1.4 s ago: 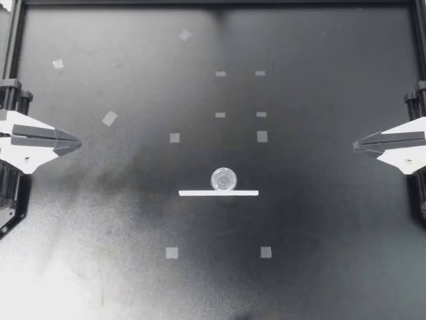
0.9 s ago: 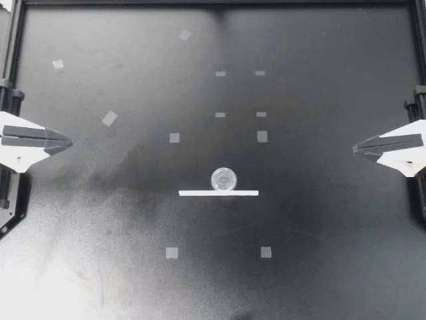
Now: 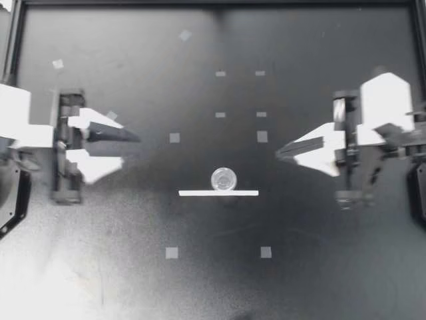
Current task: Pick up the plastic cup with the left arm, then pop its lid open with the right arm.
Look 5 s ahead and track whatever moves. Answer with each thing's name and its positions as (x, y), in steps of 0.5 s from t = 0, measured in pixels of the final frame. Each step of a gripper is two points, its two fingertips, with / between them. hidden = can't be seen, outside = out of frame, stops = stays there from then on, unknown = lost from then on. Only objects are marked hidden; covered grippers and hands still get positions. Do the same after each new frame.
clear plastic cup: (224, 180) (224, 180) (224, 180) (224, 180) (224, 180) (224, 180) (224, 181) (225, 182) (226, 183) (219, 172) (211, 161)
clear plastic lid: (224, 179) (224, 179) (224, 179) (224, 179) (224, 179) (224, 179) (226, 180) (230, 181) (234, 181) (225, 171) (217, 160)
robot's left gripper: (130, 131)/(130, 156) (171, 146)/(172, 176) (189, 156)/(191, 185) (198, 157)/(200, 191) (201, 160)/(203, 193) (208, 164)/(210, 197) (214, 165)/(216, 198) (216, 165)/(218, 198) (217, 172)/(219, 192) (217, 174)/(218, 189) (201, 155)/(202, 171)
robot's right gripper: (286, 151)/(286, 151) (252, 163)/(252, 163) (236, 172)/(236, 172) (232, 176)/(232, 176) (232, 171)/(232, 171) (232, 171)/(232, 171) (236, 173)/(236, 173) (240, 175)/(240, 175) (239, 174)/(239, 174) (243, 173)/(243, 173) (266, 163)/(270, 150)

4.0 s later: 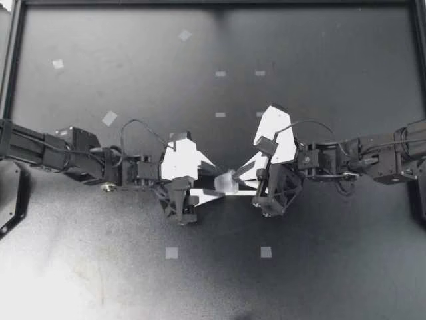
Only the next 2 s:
clear plastic cup: (226, 183) (219, 172) (211, 161) (204, 151) (203, 152)
clear plastic lid: (234, 181) (225, 171) (217, 160) (208, 149) (181, 174)
robot's left gripper: (217, 172)/(219, 192) (217, 174)/(218, 189) (201, 155)/(202, 171) (194, 143)/(195, 160) (196, 145)/(197, 161)
robot's right gripper: (239, 174)/(239, 174) (243, 173)/(243, 173) (266, 163)/(270, 150) (250, 144)/(239, 148) (277, 140)/(242, 138)

